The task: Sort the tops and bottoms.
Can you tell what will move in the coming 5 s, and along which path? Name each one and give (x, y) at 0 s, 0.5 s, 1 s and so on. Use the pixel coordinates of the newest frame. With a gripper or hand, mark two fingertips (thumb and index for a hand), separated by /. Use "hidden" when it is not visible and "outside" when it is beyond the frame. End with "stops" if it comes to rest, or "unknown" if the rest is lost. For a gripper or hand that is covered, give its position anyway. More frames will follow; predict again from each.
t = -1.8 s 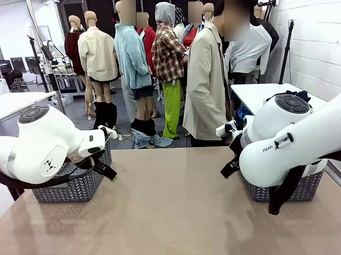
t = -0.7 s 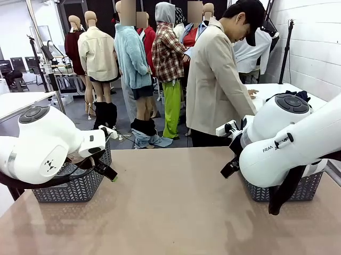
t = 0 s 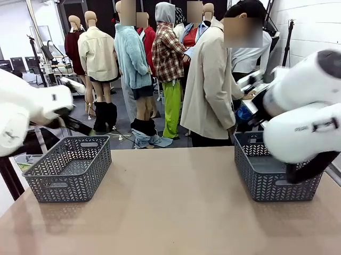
white perforated plastic basket: hidden (288, 110) (288, 110) (288, 110) (276, 110) (238, 112) (193, 130) (174, 145) (171, 151) (168, 158) (165, 143)
navy blue garment: hidden (289, 101) (289, 101) (289, 101) (280, 101) (240, 103) (191, 123) (172, 147) (170, 168) (168, 189) (168, 190)
hand on the left: (236, 132)/(233, 138) (244, 128)/(242, 134) (236, 137)/(232, 142) (269, 122)/(268, 127) (279, 108)/(280, 113) (221, 110)/(219, 115) (163, 124)/(160, 129) (141, 140)/(139, 145) (137, 153)/(134, 156) (133, 166)/(128, 168) (126, 147)/(122, 150)
hand on the right: (252, 98)/(256, 92) (254, 97)/(257, 93) (252, 94)/(254, 89) outside (259, 92)/(264, 93) (249, 97)/(253, 101) (221, 116)/(224, 123) (206, 135)/(209, 142) (204, 150)/(208, 154) (202, 165)/(208, 167) (200, 142)/(205, 147)
robot's left gripper: (90, 133)/(72, 124) (21, 139)/outside outside stops
robot's right gripper: (265, 116)/(244, 128) outside/(319, 108) outside outside stops

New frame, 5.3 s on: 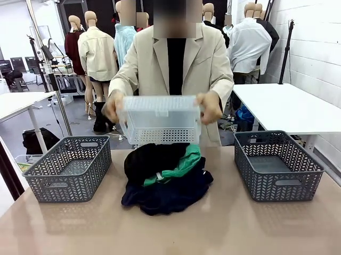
white perforated plastic basket: (161, 120) (167, 100) (169, 116) (163, 122) (167, 120) (200, 115) (264, 105) (283, 109) stops
hand on the left: (120, 109)/(117, 121) (140, 96)/(132, 104) (145, 108)/(139, 116) (139, 113)/(134, 122) (144, 112)/(139, 120) (175, 110)/(172, 117) (267, 103)/(269, 108) (287, 108)/(292, 112) (256, 122)/(260, 127) (201, 140)/(202, 144) (172, 144)/(171, 148)
hand on the right: (197, 101)/(202, 114) (207, 71)/(202, 91) (197, 107)/(199, 115) (191, 112)/(193, 120) (194, 110)/(197, 117) (220, 104)/(228, 106) (258, 94)/(264, 90) (273, 99)/(278, 96) (260, 110)/(268, 107) (236, 128)/(244, 127) (221, 138)/(227, 139)

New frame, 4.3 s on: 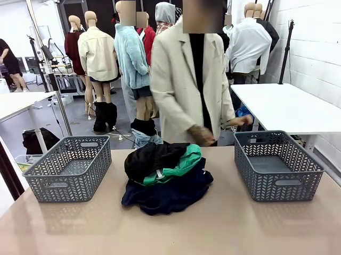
hand on the left: (212, 138)/(214, 143) (183, 142)/(183, 147) (154, 146)/(152, 151) (146, 148)/(143, 152) (151, 147)/(148, 152) (148, 148)/(145, 152) (145, 148)/(142, 152) stops
hand on the right: (242, 125)/(251, 122) (227, 134)/(234, 134) (212, 143)/(216, 146) (210, 147)/(213, 151) (217, 146)/(220, 151) (212, 147)/(215, 151) (208, 146)/(211, 151) stops
robot's left gripper: outside outside outside outside (4, 141)/outside (58, 129)/(45, 115) (64, 131)/(52, 116) (91, 138)/(81, 123) (131, 154)/(124, 140) (142, 162)/(134, 150) (146, 173)/(140, 160)

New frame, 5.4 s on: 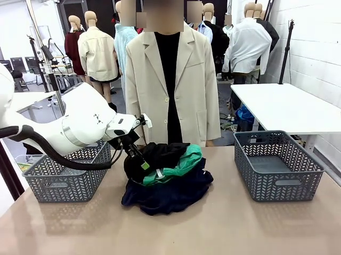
black garment with white label: (153, 160) (153, 160) (142, 143) (130, 125) (120, 108) (110, 93) (120, 87) (119, 90) (122, 90) (112, 89) (113, 89)
hand on the right: (206, 147)/(209, 151) (206, 147)/(209, 151) (206, 147)/(209, 151) (206, 147)/(209, 151) (206, 147)/(209, 151) (206, 147)/(209, 151) (224, 138)/(230, 141) (254, 114)/(262, 118) (264, 99)/(273, 105) (260, 97)/(269, 103) (260, 96)/(269, 102)
robot's left gripper: (146, 168)/(142, 159) (144, 164)/(143, 162) (141, 152)/(141, 151) (128, 108)/(127, 106) (97, 20)/(96, 18) outside outside stops

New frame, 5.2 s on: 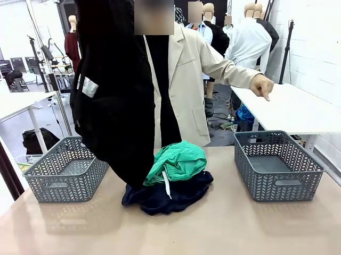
black garment with white label: (114, 89) (160, 66) (207, 44) (205, 69) (257, 73) (265, 76) (261, 80) (262, 85) (269, 91) (276, 98) (283, 104)
hand on the right: (260, 96)/(269, 101) (262, 94)/(271, 99) (265, 92)/(273, 96) (265, 92)/(273, 96) outside outside outside outside outside outside (258, 88)/(267, 95)
robot's left gripper: outside outside outside outside outside (264, 4)/(261, 4) (263, 3)/(261, 3) (281, 21)/(278, 21) (286, 27)/(284, 27) (286, 27)/(284, 27) (291, 35)/(288, 35)

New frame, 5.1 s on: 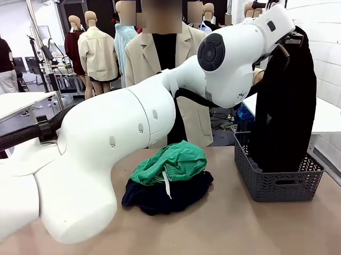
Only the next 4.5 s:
black garment with white label: (285, 105) (280, 121) (273, 147) (271, 155) (272, 161) (273, 164) stops
hand on the right: (258, 88)/(267, 95) (259, 89)/(268, 95) (264, 90)/(272, 96) (264, 91)/(272, 97) (263, 92)/(271, 98) (262, 93)/(270, 99) (261, 94)/(269, 101) (243, 113)/(247, 121) (225, 128)/(229, 135) (207, 143)/(211, 148)
robot's left gripper: (293, 40)/(291, 40) (285, 67)/(283, 67) (279, 109)/(277, 109) (275, 124)/(269, 122) (283, 118)/(266, 115) (283, 98)/(260, 95) (286, 105)/(263, 101) (242, 74)/(221, 71) (172, 113)/(152, 107) (179, 110)/(158, 103)

